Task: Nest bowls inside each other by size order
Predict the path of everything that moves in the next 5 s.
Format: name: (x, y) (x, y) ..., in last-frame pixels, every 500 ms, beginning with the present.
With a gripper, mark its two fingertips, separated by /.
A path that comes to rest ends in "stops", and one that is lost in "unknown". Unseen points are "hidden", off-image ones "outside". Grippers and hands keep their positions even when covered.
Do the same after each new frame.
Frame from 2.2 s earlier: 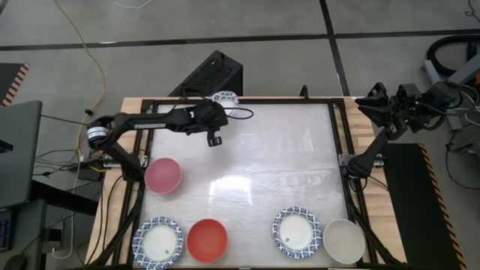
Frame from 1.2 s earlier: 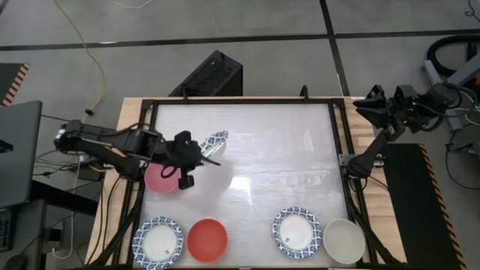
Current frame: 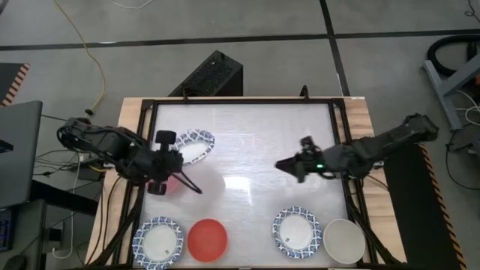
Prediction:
blue-patterned paper plate: (191, 147) (194, 144) (194, 145) (192, 146) (192, 148) (191, 149) (191, 151) (191, 155) (196, 154) (200, 158) (197, 165)
robot's left gripper: (179, 166)/(179, 166) (180, 161)/(180, 161) (179, 163)/(179, 163) (182, 164)/(182, 164) (181, 166)/(181, 166) (180, 166)/(180, 166) (181, 169)/(181, 169) (182, 172)/(179, 179) (185, 158)/(184, 170) (174, 148)/(177, 162) (164, 139)/(168, 152)
robot's right gripper: (274, 165)/(275, 163) (234, 154)/(236, 153) (226, 151)/(226, 150) (226, 145)/(230, 144) (206, 147)/(209, 146) (207, 150)/(209, 150) (209, 152)/(209, 152) (209, 152)/(209, 152) (211, 152)/(212, 152) (214, 154)/(214, 154) (218, 164)/(218, 164)

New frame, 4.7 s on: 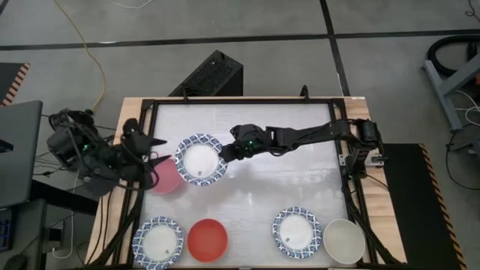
blue-patterned paper plate: (201, 160) (194, 168) (180, 185) (165, 206) (159, 224) (157, 230) (150, 234) (148, 237) (152, 239) (156, 238) (157, 234)
robot's left gripper: (168, 143)/(172, 156) (163, 138)/(167, 151) (155, 129)/(158, 141) (153, 127)/(156, 139) (153, 130)/(156, 143) (153, 131)/(156, 144) (155, 133)/(157, 146) stops
robot's right gripper: (217, 155)/(217, 155) (213, 163)/(214, 163) (193, 175)/(193, 175) (179, 196)/(179, 196) (174, 209)/(174, 208) (169, 215)/(169, 215) (166, 221)/(166, 221) (162, 224)/(162, 224) (166, 225)/(166, 225) (170, 223)/(170, 222) (169, 220)/(169, 220)

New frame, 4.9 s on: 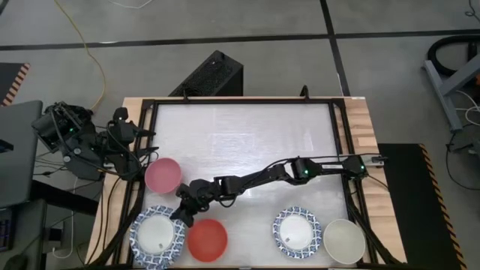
robot's left gripper: (157, 135)/(159, 148) (157, 135)/(159, 148) (157, 142)/(159, 155) (164, 161)/(164, 172) (167, 163)/(167, 171) (169, 171)/(169, 172) (180, 179)/(180, 179) (185, 202)/(185, 202) (189, 220)/(189, 220) (191, 222)/(191, 222) (186, 226)/(186, 226)
robot's right gripper: (170, 220)/(170, 220) (168, 222)/(169, 219) (167, 220)/(168, 212) (170, 205)/(171, 199) (178, 214)/(178, 214) (190, 210)/(190, 210) (227, 163)/(227, 163) (259, 143)/(260, 143) (262, 145)/(262, 145) stops

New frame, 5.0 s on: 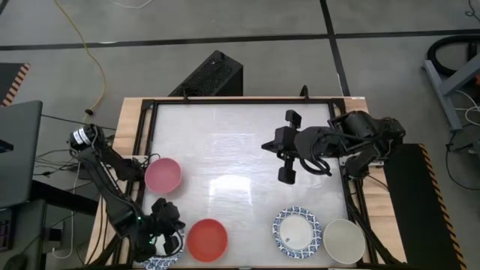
blue-patterned paper plate: (296, 232) (296, 232) (296, 232) (296, 232) (296, 232) (296, 232) (296, 232) (297, 231) (289, 227) (258, 211) (225, 212)
robot's left gripper: (186, 226)/(186, 226) (180, 225)/(180, 225) (177, 225)/(177, 225) (183, 212)/(183, 212) (181, 199)/(181, 199) (184, 194)/(184, 194) (185, 192)/(185, 192) (185, 192)/(185, 192) (185, 191)/(185, 191) (181, 190)/(181, 190) (173, 179)/(173, 179)
robot's right gripper: (262, 148)/(263, 148) (262, 150)/(263, 150) (264, 152)/(264, 152) (269, 181)/(269, 180) (283, 198)/(283, 198) (296, 205)/(297, 199) (295, 216)/(295, 203) (296, 216)/(296, 209) (292, 212)/(292, 212) (260, 195)/(260, 195) (233, 186)/(233, 186)

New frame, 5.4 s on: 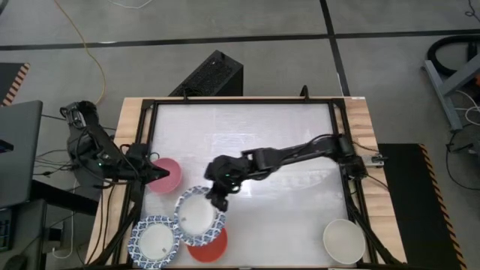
blue-patterned paper plate: (199, 216) (187, 221) (174, 226) (161, 230) (161, 230) (159, 231) (162, 235) (163, 235) (162, 234) (157, 234) (157, 234)
robot's left gripper: (170, 174)/(170, 174) (168, 172)/(168, 172) (168, 170)/(168, 170) (169, 167)/(169, 167) (169, 166)/(169, 166) (172, 174)/(172, 174) (170, 189)/(170, 189) (165, 206)/(165, 206) (159, 223)/(159, 223) (154, 217)/(154, 217) (168, 203)/(168, 203)
robot's right gripper: (205, 200)/(205, 199) (176, 218)/(176, 218) (170, 223)/(170, 223) (170, 219)/(170, 219) (170, 219)/(170, 219) (167, 219)/(167, 218) (167, 220)/(168, 217) (167, 219)/(168, 215) (166, 216)/(167, 212) (167, 214)/(168, 210) (179, 181)/(179, 179)

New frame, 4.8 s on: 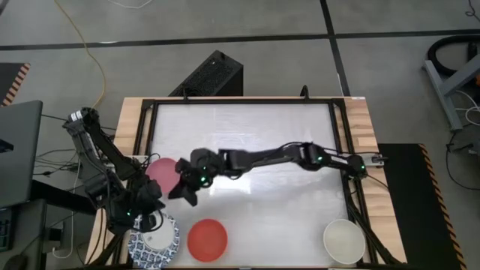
robot's left gripper: (165, 207)/(165, 207) (172, 201)/(172, 201) (180, 198)/(180, 198) (181, 191)/(181, 191) (180, 202)/(180, 202) (177, 213)/(177, 213) (175, 217)/(175, 217) (178, 206)/(178, 206) (169, 196)/(169, 197) (168, 182)/(171, 192) (167, 183)/(170, 194)
robot's right gripper: (168, 200)/(169, 197) (198, 161)/(198, 161) (268, 128)/(268, 128) (305, 120)/(305, 120) (308, 130)/(308, 130) (306, 132)/(306, 132) (306, 132)/(306, 132) (305, 133)/(305, 133) (290, 148)/(290, 147) (279, 158)/(279, 158) (273, 159)/(273, 158)

